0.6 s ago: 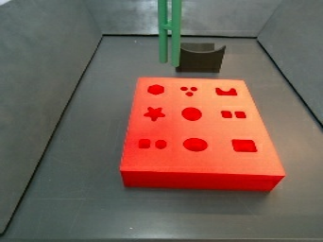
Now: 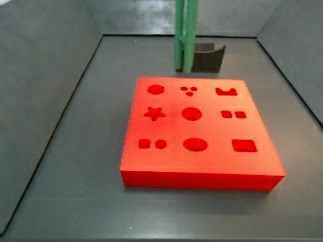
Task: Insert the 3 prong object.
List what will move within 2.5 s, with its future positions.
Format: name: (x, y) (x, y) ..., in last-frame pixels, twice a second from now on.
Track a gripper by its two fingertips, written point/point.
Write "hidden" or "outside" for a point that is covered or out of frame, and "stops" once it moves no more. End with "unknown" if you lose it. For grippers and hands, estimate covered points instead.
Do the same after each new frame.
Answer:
green three-prong peg: (186, 26) (195, 31) (194, 38) (194, 45) (194, 52) (194, 57)
robot gripper: outside (187, 0)/(210, 2) (182, 14)/(208, 20) (182, 24)/(208, 31) (183, 34)/(208, 42) (183, 40)/(207, 48)

